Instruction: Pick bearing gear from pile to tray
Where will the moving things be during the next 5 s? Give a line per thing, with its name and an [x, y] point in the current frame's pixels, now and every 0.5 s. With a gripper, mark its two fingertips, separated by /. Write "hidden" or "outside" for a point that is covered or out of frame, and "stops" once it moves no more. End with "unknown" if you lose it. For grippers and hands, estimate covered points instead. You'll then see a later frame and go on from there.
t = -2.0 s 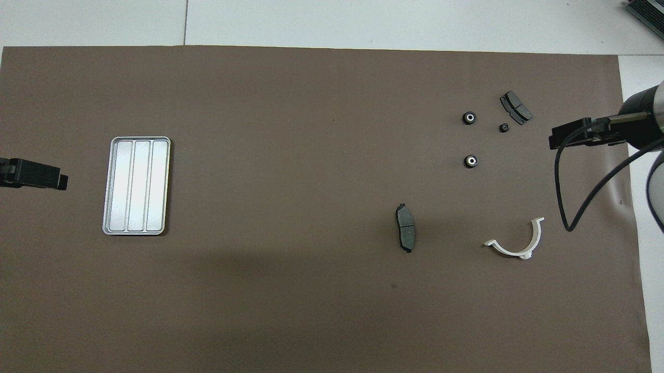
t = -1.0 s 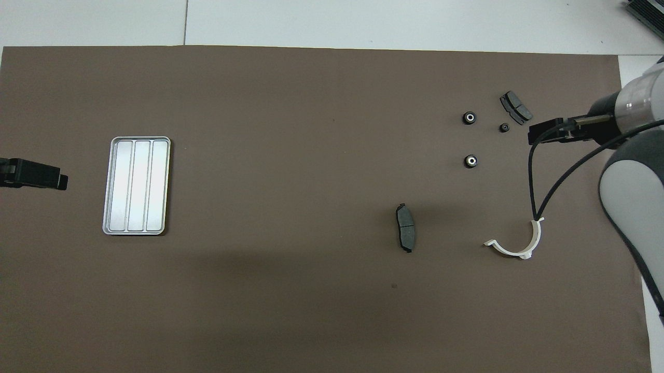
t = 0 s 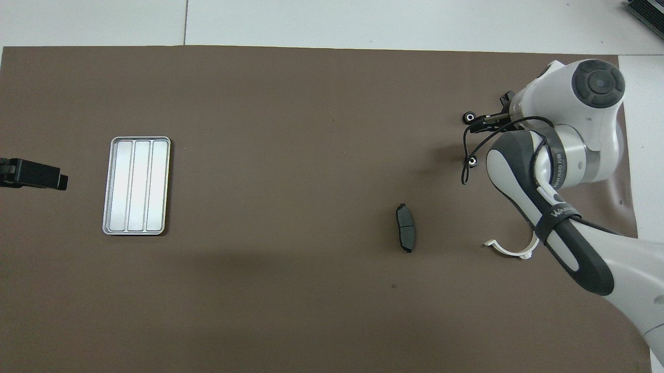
robot's right gripper: [515, 123]/[477, 128] [496, 128]/[460, 130] [494, 139]/[462, 139] [489, 146]/[459, 143] [485, 150]/[460, 146] [482, 159]/[460, 155] [480, 161]/[462, 157] [478, 162]/[464, 159] [478, 163]/[464, 160] [457, 146]/[443, 144] [368, 132]/[354, 132]

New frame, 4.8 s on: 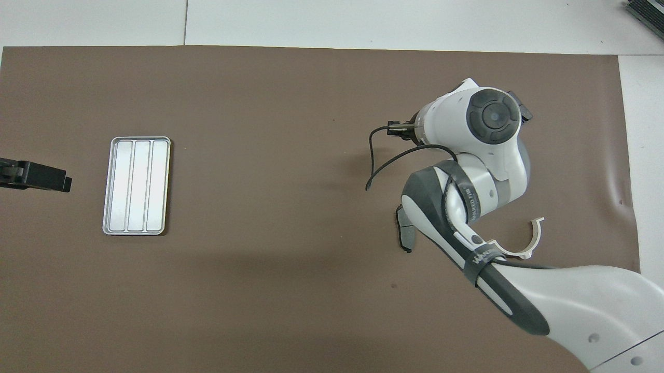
robot's left gripper: [63, 184]/[3, 179] [63, 183]/[3, 178] [65, 182]/[5, 178] [75, 171]/[18, 167] [141, 124]/[94, 127] [229, 124]/[187, 132] [276, 136]/[242, 149] [281, 139]/[253, 151] [285, 147]/[262, 158] [287, 154]/[270, 162] [278, 151]/[267, 156]
robot's right gripper: [413, 132]/[399, 131] [319, 144]/[304, 146] [279, 150]/[265, 152] [272, 151]/[239, 152] [370, 84]/[338, 80] [481, 78]/[453, 78] [483, 107]/[460, 107] [481, 115]/[461, 115] [477, 117]/[460, 117] [475, 117]/[463, 117] [472, 108]/[459, 108]

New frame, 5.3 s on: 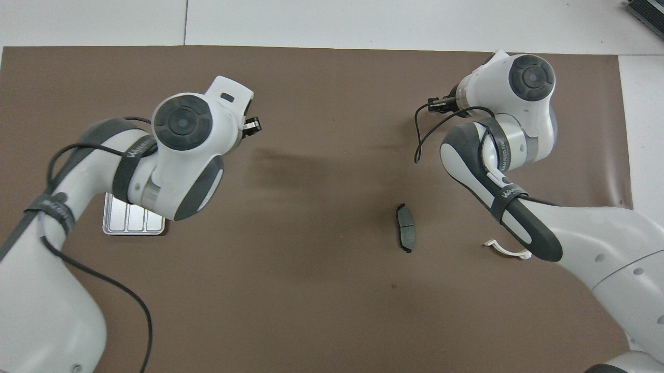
black bearing gear with silver centre: hidden [109, 146] [111, 186] [131, 197] [135, 199] [135, 199] hidden hidden hidden hidden [135, 199]
black bearing gear with silver centre: hidden hidden hidden hidden [262, 171] [262, 171] [262, 171] [262, 171] hidden hidden [151, 145]
robot's left gripper: [240, 133]/[227, 138] [127, 143]/[111, 145] [127, 181]/[113, 183] [143, 197]/[127, 200] [150, 191]/[113, 198] [176, 151]/[134, 155] [256, 143]/[218, 152] [275, 155]/[243, 168] [271, 164]/[250, 173] [264, 165]/[252, 170] [198, 141]/[183, 145]
robot's right gripper: [450, 106]/[437, 107] [358, 115]/[344, 116] [295, 139]/[281, 140] [264, 165]/[247, 166] [291, 149]/[258, 151] [396, 89]/[365, 89] [489, 94]/[459, 95] [523, 104]/[495, 104] [526, 114]/[501, 113] [523, 121]/[501, 120] [516, 124]/[497, 122]

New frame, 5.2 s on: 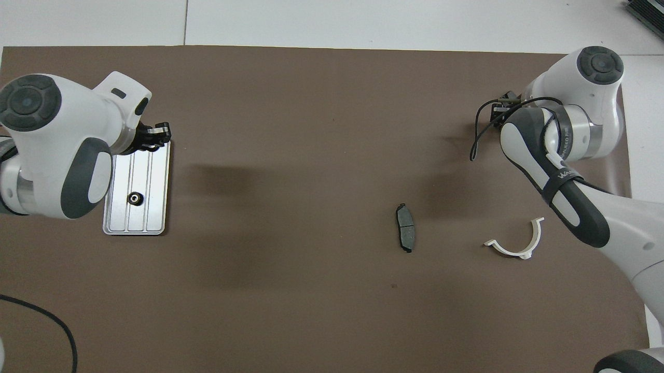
black bearing gear with silver centre: [151, 145] [135, 169] [146, 181] [150, 185] [150, 185] [150, 185] [150, 185] [150, 185] [150, 185] [150, 185] hidden
robot's left gripper: [158, 141]/[143, 145] [143, 167]/[129, 171] [158, 179]/[136, 185] [156, 168]/[118, 178] [134, 144]/[90, 153] [128, 141]/[76, 147] [144, 150]/[87, 146] [150, 141]/[95, 138] [173, 136]/[126, 135] [221, 155]/[180, 159] [241, 172]/[215, 177]
robot's right gripper: [516, 124]/[497, 122] [513, 127]/[497, 126] [511, 129]/[499, 128] [509, 131]/[500, 130] [498, 125]/[489, 125] [420, 112]/[411, 113] [319, 124]/[309, 125] [266, 158]/[253, 159] [293, 141]/[259, 142] [375, 94]/[339, 90] [464, 91]/[424, 89]

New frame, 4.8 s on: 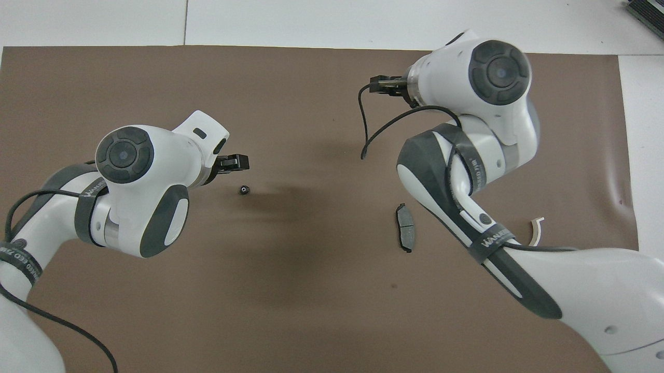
small black gear: [244, 190] [244, 190] [244, 190] [243, 189] [196, 169] [115, 162] [130, 170] stops
robot's left gripper: [238, 164]/[201, 170] [248, 180]/[230, 183] [249, 183]/[233, 185] [246, 183]/[237, 185] [201, 162]/[191, 163] [119, 156]/[108, 156] [132, 165]/[123, 164] [138, 157]/[102, 153] [157, 174]/[115, 168] [148, 190]/[98, 185] [101, 168]/[41, 166]
robot's right gripper: [422, 90]/[385, 87] [515, 105]/[470, 102] [570, 141]/[518, 139] [641, 151]/[579, 155] outside/[626, 162] [609, 167]/[555, 166] [600, 174]/[547, 174] [604, 180]/[551, 180] stops

